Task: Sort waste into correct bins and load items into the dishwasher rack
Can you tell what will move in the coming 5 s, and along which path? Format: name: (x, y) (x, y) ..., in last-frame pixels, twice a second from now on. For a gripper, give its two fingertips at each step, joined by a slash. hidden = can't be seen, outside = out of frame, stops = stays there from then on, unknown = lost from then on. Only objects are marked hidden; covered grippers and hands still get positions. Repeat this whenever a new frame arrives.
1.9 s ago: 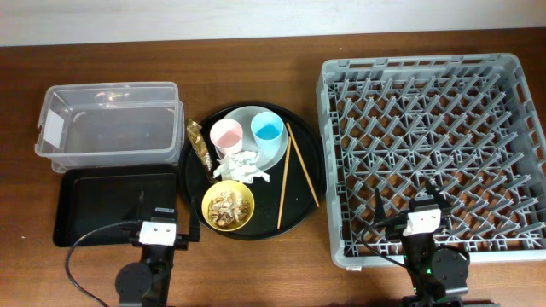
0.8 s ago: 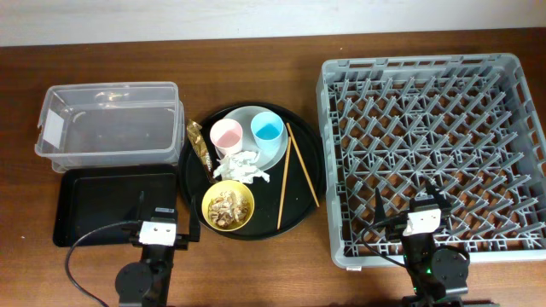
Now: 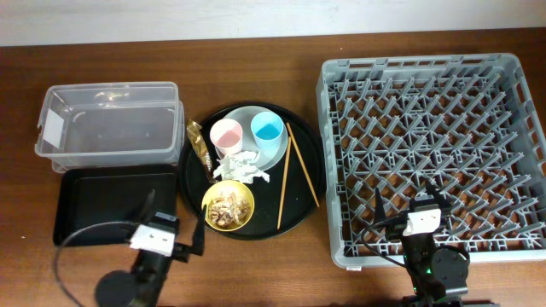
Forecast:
crumpled white napkin: (241, 168) (241, 168) (241, 168) (238, 168) (233, 168) (234, 172) (239, 178) (239, 180) hidden hidden hidden
robot's left gripper: (157, 190)/(205, 204) (172, 147)/(206, 154) (225, 170)/(252, 178) (222, 169)/(252, 176) (237, 170)/(237, 170) (204, 130)/(207, 130) (241, 178)/(244, 178) (223, 166)/(261, 173) (227, 171)/(250, 174) (223, 146)/(223, 146) (113, 109)/(114, 108)

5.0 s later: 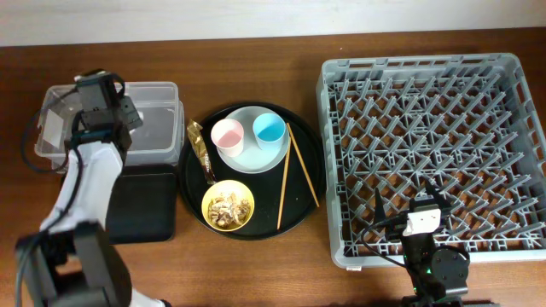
gold wrapper: (200, 150) (200, 150) (200, 150) (201, 150) (183, 133) (156, 109) (135, 90) hidden hidden hidden (147, 120)
robot's left gripper: (113, 109)/(114, 108) (111, 117)/(149, 99) (188, 176)/(202, 173) (190, 168)/(204, 165) (201, 166)/(213, 165) (204, 169)/(204, 169) (141, 120)/(141, 120) (140, 118)/(140, 118) (150, 121)/(158, 110) (236, 197)/(237, 197) (248, 203)/(265, 208)

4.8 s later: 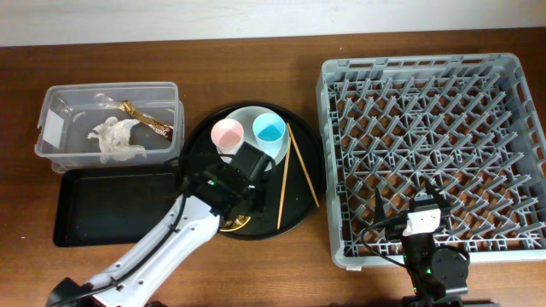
yellow bowl: (228, 206) (228, 206) (228, 206) (224, 205) (182, 194) (136, 184) (110, 186) (96, 190) (102, 185) (109, 182) (115, 179)
food scraps: (228, 210) hidden hidden hidden hidden (133, 190) (104, 196) (99, 219) (102, 220) (106, 218) (109, 216)
robot's left gripper: (242, 195)/(258, 198) (250, 205)/(270, 212) (251, 208)/(259, 210) (251, 212)/(251, 212) (233, 184)/(233, 184) (154, 165)/(154, 165) (115, 171)/(115, 171) (90, 181)/(90, 181) (95, 175)/(95, 175) (98, 177)/(98, 177) (107, 172)/(107, 172)

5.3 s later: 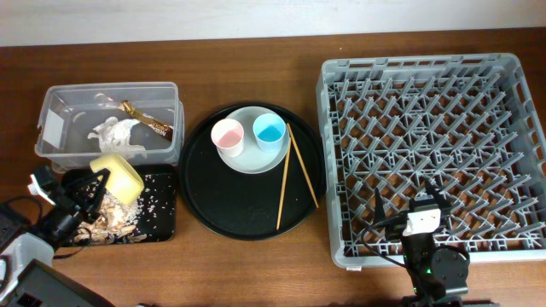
yellow bowl: (117, 178) (159, 172) (207, 182) (232, 200) stops
robot's left gripper: (108, 172)/(108, 172) (123, 165)/(123, 165) (263, 196)/(263, 196) (255, 203)/(255, 203) (245, 196)/(264, 199) (195, 138)/(210, 134) (102, 153)/(141, 127) (92, 159)/(131, 131) stops
robot's right gripper: (378, 189)/(424, 181) (378, 189)/(424, 181) (378, 189)/(424, 181) (378, 189)/(424, 181) (376, 188)/(423, 177) (363, 193)/(404, 171) (271, 153)/(283, 146) (197, 141)/(208, 129) (209, 151)/(215, 144) (204, 146)/(212, 137) (214, 149)/(222, 141)

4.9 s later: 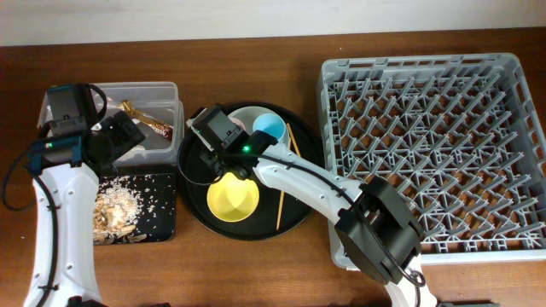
pink cup: (229, 136) hidden hidden hidden (318, 74) (326, 91) (341, 84) (343, 106) stops
robot's right gripper: (212, 149)/(220, 141) (219, 150)/(225, 144) (222, 150)/(226, 147) (219, 145)/(219, 145) (341, 64)/(341, 64) (343, 85)/(343, 85) (355, 96)/(355, 96) (377, 94)/(379, 94) (257, 127)/(265, 120) (253, 142)/(258, 138) (252, 134)/(252, 133)

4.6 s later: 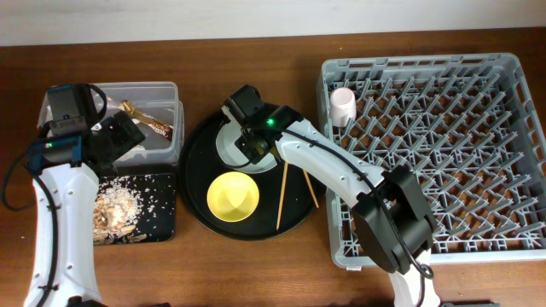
blue cup: hidden hidden hidden (332, 138) (346, 147) stops
robot's right gripper: (255, 141)/(257, 138) (274, 118)/(274, 118) (341, 134)/(341, 134) (346, 144)/(347, 143) (364, 156)/(371, 155) (309, 164)/(317, 161) (264, 190)/(285, 182) (239, 204)/(251, 197) (205, 227)/(213, 217) (206, 222)/(214, 212) (217, 214)/(222, 208)

